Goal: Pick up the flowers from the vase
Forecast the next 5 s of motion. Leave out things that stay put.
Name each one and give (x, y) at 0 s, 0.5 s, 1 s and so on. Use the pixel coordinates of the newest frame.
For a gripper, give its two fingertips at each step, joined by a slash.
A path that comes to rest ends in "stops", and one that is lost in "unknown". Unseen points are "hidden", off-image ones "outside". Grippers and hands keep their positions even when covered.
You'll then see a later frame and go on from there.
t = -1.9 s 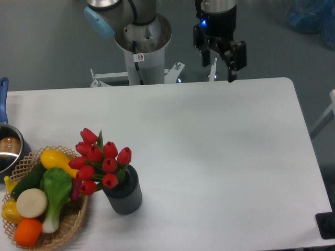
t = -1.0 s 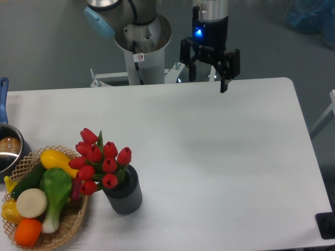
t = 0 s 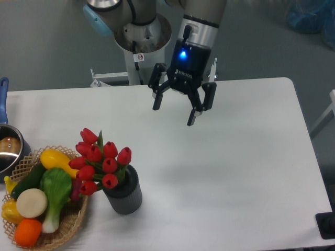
gripper: (189, 123)/(158, 109) (177, 141)/(148, 122) (161, 156)/(139, 134) (153, 162)/(132, 139) (141, 168)/(122, 143) (134, 173)/(116, 147) (131, 175)/(113, 148) (124, 178)/(107, 151) (122, 178)/(106, 151) (121, 183)/(105, 156) (115, 184)/(100, 156)

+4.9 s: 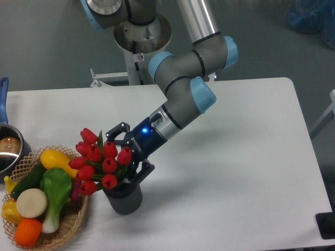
red tulip bouquet: (103, 165) (102, 167) (99, 173) (102, 169) (100, 162) (98, 152) (96, 141) (95, 130) (95, 124) (116, 118) (154, 111)
gripper: (116, 183)/(101, 156) (113, 184)/(100, 160) (110, 180)/(105, 171) (111, 178)/(106, 170) (108, 174)/(103, 165) (103, 165)/(97, 156) (100, 156)/(94, 147) (101, 145)/(94, 135) (102, 141)/(94, 131) (104, 136)/(95, 126) (139, 128)/(129, 119)

